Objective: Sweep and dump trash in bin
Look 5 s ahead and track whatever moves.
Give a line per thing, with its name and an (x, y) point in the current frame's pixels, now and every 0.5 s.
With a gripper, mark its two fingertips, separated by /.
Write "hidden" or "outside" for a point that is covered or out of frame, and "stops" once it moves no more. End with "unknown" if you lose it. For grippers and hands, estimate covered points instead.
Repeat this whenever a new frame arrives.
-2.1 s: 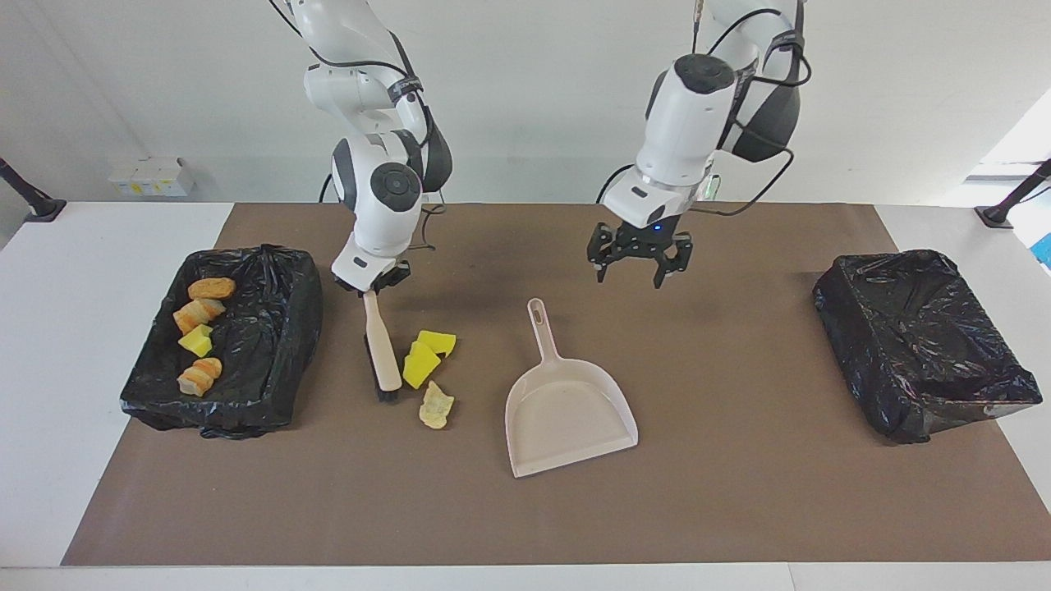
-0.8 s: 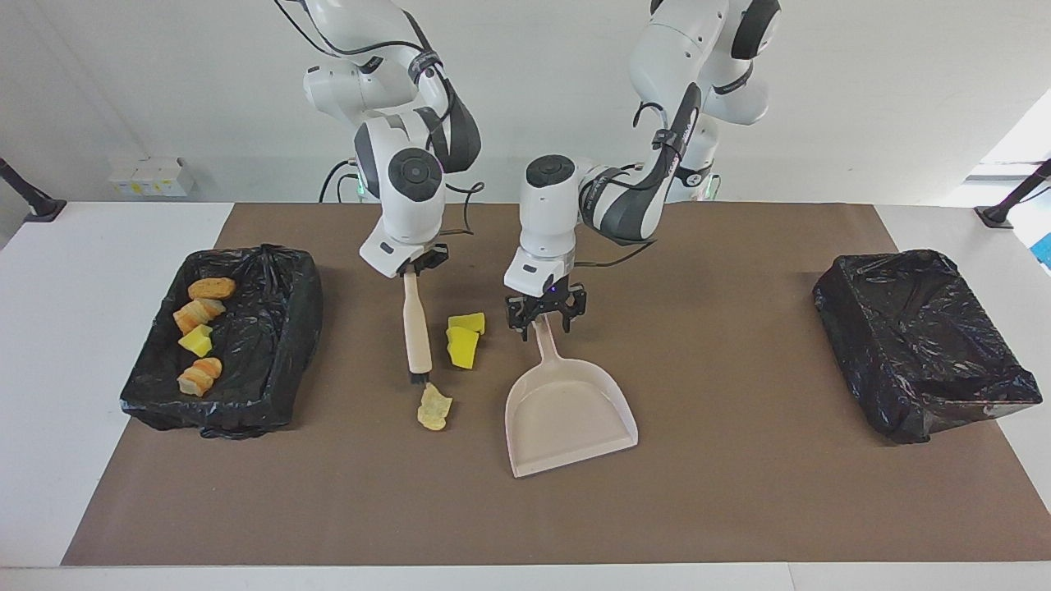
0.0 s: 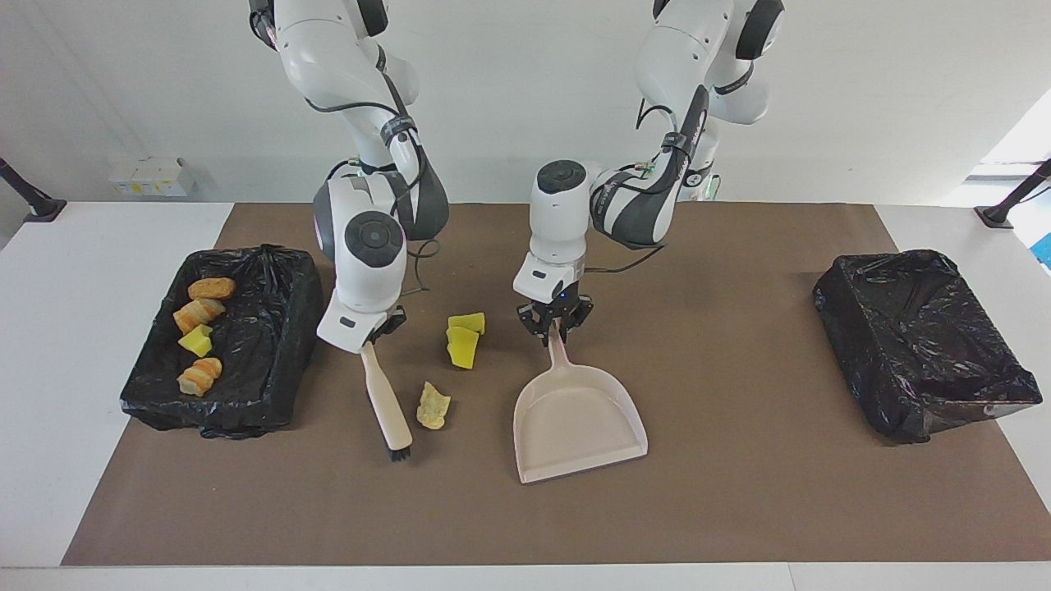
beige hand brush: (386, 401) (402, 407) (414, 360) (429, 323) (446, 317) (460, 326) (512, 310) (535, 300) (464, 322) (462, 347) (510, 342)
beige dustpan: (576, 415) (646, 426) (655, 390) (652, 358) (635, 346) (605, 343) (599, 343) (592, 343) stops
yellow sponge piece: (466, 323) (466, 323) (466, 318) (467, 314) (474, 317) (486, 324) (541, 319) (570, 323) (578, 327) (578, 328) (588, 329)
yellow and green sponge piece: (461, 346) (461, 346) (472, 339) (479, 333) (487, 335) (505, 337) (544, 341) (566, 348) (574, 354) (575, 355) (592, 355)
pale yellow crumpled scrap: (434, 407) (434, 406) (450, 383) (461, 368) (465, 371) (475, 380) (488, 377) (491, 376) (491, 376) (507, 369) (547, 360)
robot's left gripper: (547, 345)/(561, 342) (631, 348)/(647, 348) (711, 315)/(728, 322) (719, 304)/(729, 316) (708, 317)/(713, 330) (673, 316)/(678, 329) (668, 317)/(673, 329) (658, 318)/(663, 330) stops
robot's right gripper: (356, 343)/(370, 340) (367, 352)/(379, 348) (388, 293)/(400, 289) (414, 266)/(426, 265) (439, 272)/(451, 271) (449, 282)/(461, 282) (502, 264)/(513, 263) (548, 257)/(559, 255) (449, 270)/(462, 268) (415, 307)/(427, 303) (487, 288)/(499, 285)

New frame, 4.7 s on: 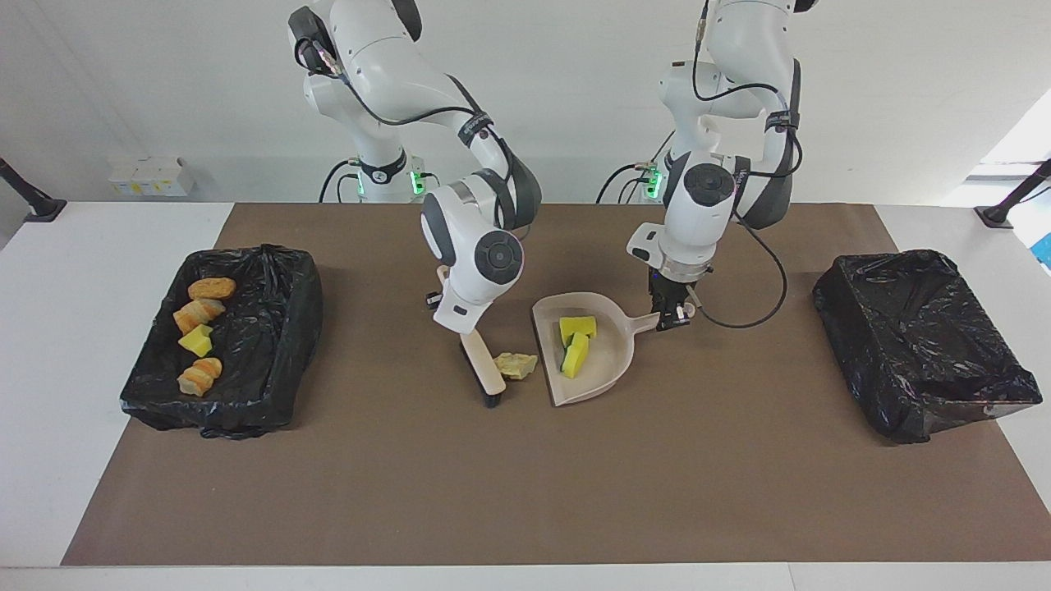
beige hand brush: (478, 356) (535, 331) (530, 308) (504, 270) (520, 251) (540, 249) stops
beige dustpan: (588, 345) (588, 345) (599, 345) (627, 345) (691, 332) (782, 309) (869, 301) (943, 308) (1000, 304) (1028, 282) (1038, 271)
yellow sponge piece: (578, 328) (595, 330) (608, 330) (635, 329) (699, 316) (790, 296) (875, 288) (950, 291) (991, 285) (928, 269) (923, 272)
yellow and green sponge piece: (575, 355) (605, 356) (623, 357) (654, 359) (721, 349) (814, 329) (902, 319) (980, 321) (1026, 316) (979, 325) (969, 354)
pale yellow crumpled scrap: (516, 364) (571, 356) (590, 355) (619, 356) (683, 344) (774, 321) (858, 312) (930, 319) (971, 317) (953, 323) (962, 328)
robot's left gripper: (656, 318)/(662, 330) (657, 318)/(662, 330) (659, 319)/(665, 331) (695, 320)/(702, 333) (768, 306)/(775, 321) (857, 291)/(865, 305) (959, 263)/(971, 276) (1048, 264)/outside outside outside outside
robot's right gripper: (449, 301)/(460, 297) (522, 276)/(534, 274) (517, 255)/(529, 254) (481, 204)/(494, 204) (518, 203)/(530, 202) (533, 212)/(544, 211) (535, 217)/(545, 217) (533, 218)/(546, 218) (525, 222)/(562, 220) (505, 265)/(546, 266) (411, 317)/(458, 317)

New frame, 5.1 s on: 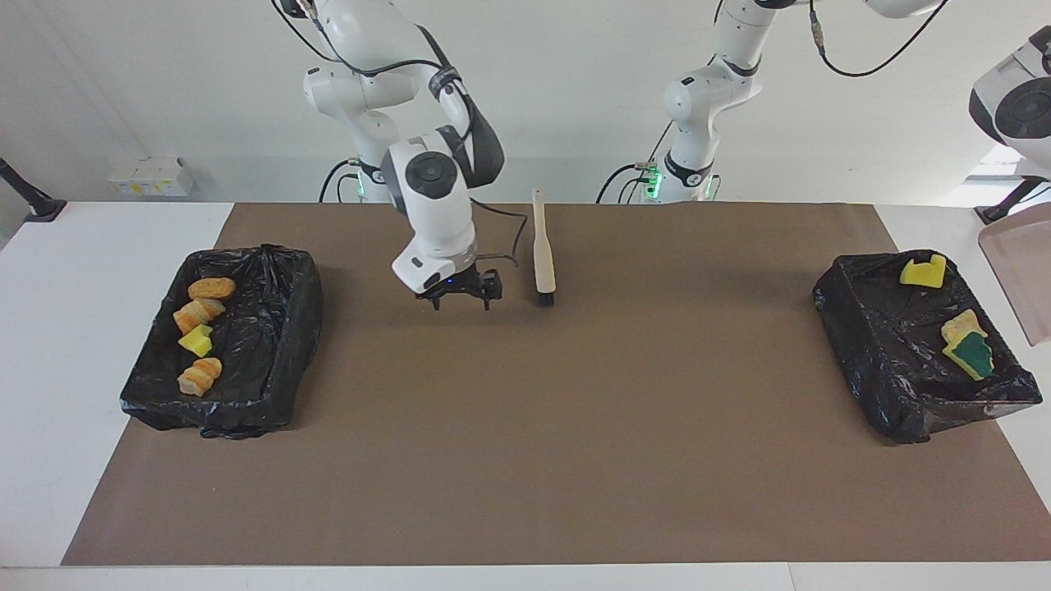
beige dustpan: (1038, 271) (934, 283) (840, 297) (778, 322) (673, 372) (602, 379) (561, 377) (545, 378) stops
robot's left gripper: outside (1028, 218)/(1040, 232) (918, 243)/(930, 256) (806, 275)/(820, 285) (695, 305)/(710, 311) (593, 309)/(608, 311) (535, 309)/(550, 309) (528, 314)/(561, 312) (593, 308)/(640, 305) (705, 291)/(756, 294) (754, 255)/(807, 260)
robot's right gripper: (390, 324)/(439, 323) (343, 306)/(397, 307) (283, 233)/(342, 237) (248, 196)/(307, 203) (214, 189)/(274, 195) (196, 174)/(255, 179) (207, 178)/(266, 182) stops

